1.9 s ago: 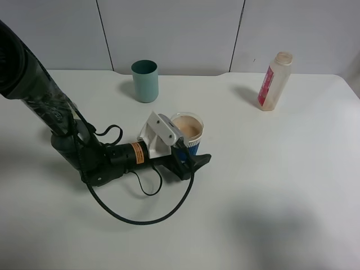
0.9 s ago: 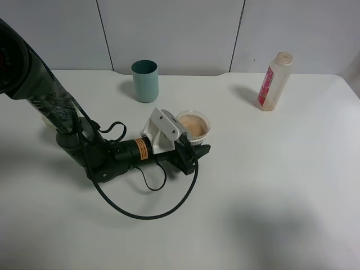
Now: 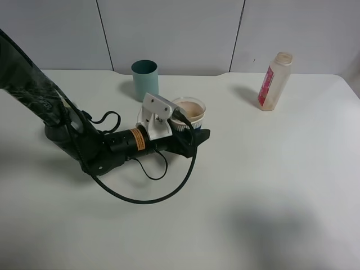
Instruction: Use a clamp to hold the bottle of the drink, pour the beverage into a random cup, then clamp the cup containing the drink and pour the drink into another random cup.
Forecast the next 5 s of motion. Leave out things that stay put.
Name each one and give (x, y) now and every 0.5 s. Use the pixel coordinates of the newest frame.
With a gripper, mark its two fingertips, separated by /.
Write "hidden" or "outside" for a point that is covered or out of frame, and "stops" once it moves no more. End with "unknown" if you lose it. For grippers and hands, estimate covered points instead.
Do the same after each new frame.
clear cup with blue sleeve: (187, 123) (175, 103) (142, 82) (114, 59) (98, 44) (91, 44) (91, 47) (98, 50) (105, 52) (109, 53) (111, 53)
black robot gripper: (210, 132)/(178, 120) (201, 113)/(167, 103) (169, 89)/(135, 80) (141, 65)/(107, 58) (122, 52)/(91, 45) (114, 53)/(86, 42) (114, 57)/(87, 43) (120, 60)/(95, 45) (125, 63)/(102, 47) (128, 65)/(106, 47) (129, 66)/(109, 47)

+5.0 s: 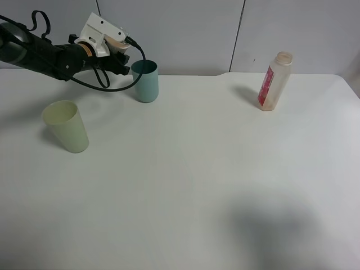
black robot gripper: (129, 66)/(109, 47) (130, 68)/(110, 46) (130, 69)/(111, 44) (130, 69)/(112, 43) (130, 69)/(113, 42) stops

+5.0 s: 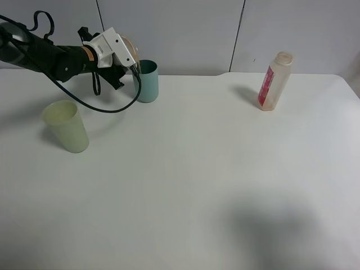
clear cup with blue sleeve: (118, 55) (117, 52) (116, 50) (117, 49) (118, 48) (119, 47) (120, 47) (120, 47) (119, 40) stops
black robot gripper: (128, 71)/(115, 40) (127, 69)/(114, 38) (125, 67)/(114, 35) (126, 66)/(115, 34) (127, 65)/(116, 33) (127, 64)/(117, 32) (127, 64)/(118, 31) (127, 65)/(119, 31) (126, 57)/(119, 23) stops

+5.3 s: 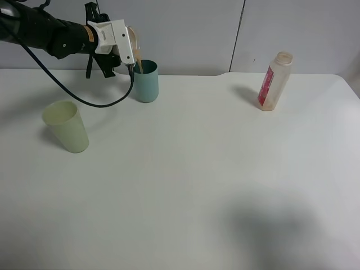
clear cup with blue sleeve: (118, 40) (118, 40) (118, 40) (118, 40) (120, 37) (124, 35) (127, 34) stops
black robot gripper: (123, 58)/(119, 22) (122, 58)/(120, 22) (121, 58)/(120, 22) (122, 58)/(120, 22) (123, 55)/(122, 19) (126, 53)/(126, 17) (129, 52)/(130, 16) stops

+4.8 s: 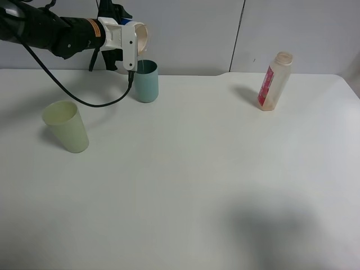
clear cup with blue sleeve: (127, 35) (127, 35) (125, 33) (119, 26) (111, 17) (93, 19) (81, 21) (73, 21) (52, 20) (52, 37) (60, 53)
black robot gripper: (127, 53)/(133, 17) (127, 53)/(133, 17) (127, 51)/(129, 15) (127, 43)/(118, 10) (127, 30)/(108, 6) (111, 32)/(90, 12) (102, 33)/(78, 16) (96, 30)/(68, 18) (75, 25)/(45, 18) (75, 39)/(44, 35) (82, 55)/(52, 50)

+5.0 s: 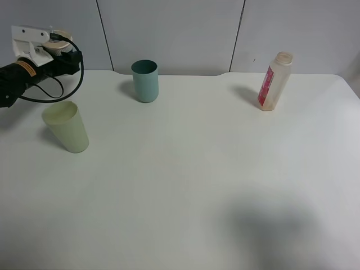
clear cup with blue sleeve: (60, 53) (66, 59) (73, 65) (78, 71) (80, 76) (82, 81) (83, 84) stops
black robot gripper: (82, 55)/(52, 50) (87, 60)/(59, 55) (93, 65)/(65, 61) (98, 70)/(70, 66) (100, 75)/(72, 71) (101, 80)/(74, 75) (102, 83)/(75, 78) (102, 83)/(74, 79) (102, 82)/(73, 78) (101, 82)/(69, 77) (101, 83)/(65, 77)

